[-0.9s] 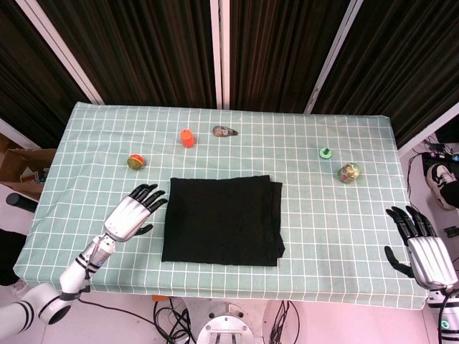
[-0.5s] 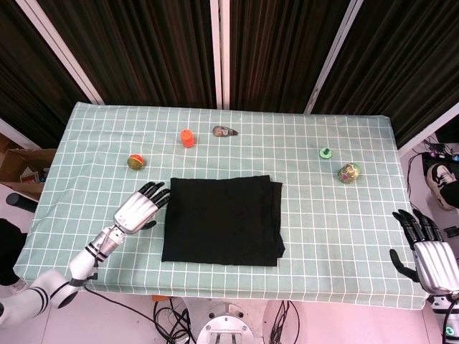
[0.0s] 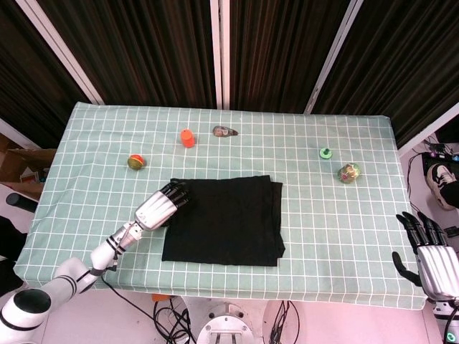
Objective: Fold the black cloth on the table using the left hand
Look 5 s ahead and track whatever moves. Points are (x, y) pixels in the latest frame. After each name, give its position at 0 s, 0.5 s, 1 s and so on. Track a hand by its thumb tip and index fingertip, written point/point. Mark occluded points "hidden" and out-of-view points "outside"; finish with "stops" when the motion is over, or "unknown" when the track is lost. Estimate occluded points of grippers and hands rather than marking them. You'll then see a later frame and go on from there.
black cloth: (222, 221) (234, 221) (229, 221) (206, 218) (158, 211) (175, 206) (194, 202) (204, 200) (205, 197) (204, 196) (206, 201)
left robot hand: (173, 218)/(189, 199) (191, 221)/(206, 204) (185, 223)/(198, 208) (160, 222)/(174, 204) (118, 219)/(128, 200) (150, 187)/(157, 171) (181, 182)/(185, 164) (203, 177)/(210, 152) (198, 198)/(206, 163) (210, 207)/(209, 171) (222, 229)/(224, 191)
right robot hand: (394, 252)/(397, 215) (398, 256)/(401, 219) (395, 253)/(397, 217) (393, 252)/(396, 216) (392, 253)/(394, 218) (401, 257)/(406, 221) stops

